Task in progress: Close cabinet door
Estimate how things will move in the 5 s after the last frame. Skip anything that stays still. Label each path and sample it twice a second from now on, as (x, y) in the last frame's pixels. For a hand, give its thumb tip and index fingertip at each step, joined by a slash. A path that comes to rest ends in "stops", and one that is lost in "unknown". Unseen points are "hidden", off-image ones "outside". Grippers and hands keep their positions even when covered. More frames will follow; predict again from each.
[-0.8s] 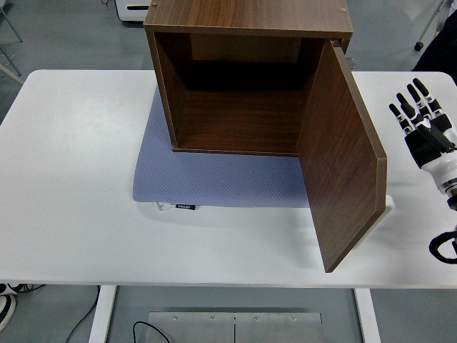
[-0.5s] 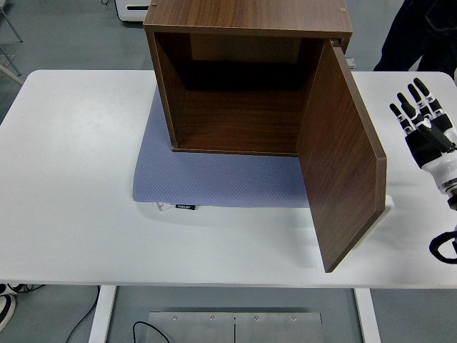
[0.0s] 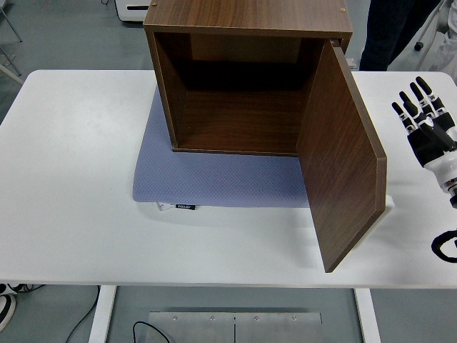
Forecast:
wooden cabinet door with white handle: (342, 155) (342, 155) (342, 155) (342, 155) (342, 155) (342, 155) (342, 155) (340, 155) (322, 154) (295, 149) (278, 142)
black and white robot hand: (405, 103)/(418, 78) (409, 101)/(421, 76) (414, 99)/(427, 74) (409, 102)/(421, 76) (413, 93)/(420, 53) (393, 140)/(388, 90) (380, 175)/(371, 123) (373, 193)/(358, 140) (344, 207)/(330, 157) (317, 225)/(297, 166) (301, 216)/(280, 158)

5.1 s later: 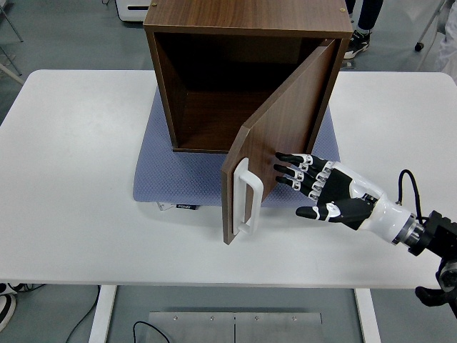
wooden cabinet door with white handle: (273, 139) (260, 129) (252, 119) (248, 107) (248, 98) (248, 94) stops
black and white robot hand: (296, 212)/(276, 154) (284, 198)/(264, 144) (271, 185)/(254, 136) (261, 169)/(246, 125) (255, 152)/(244, 112) (253, 139)/(244, 102) (253, 133)/(247, 101) (253, 130)/(251, 103) (269, 157)/(259, 121) (342, 174)/(329, 128) (421, 132)/(416, 92)

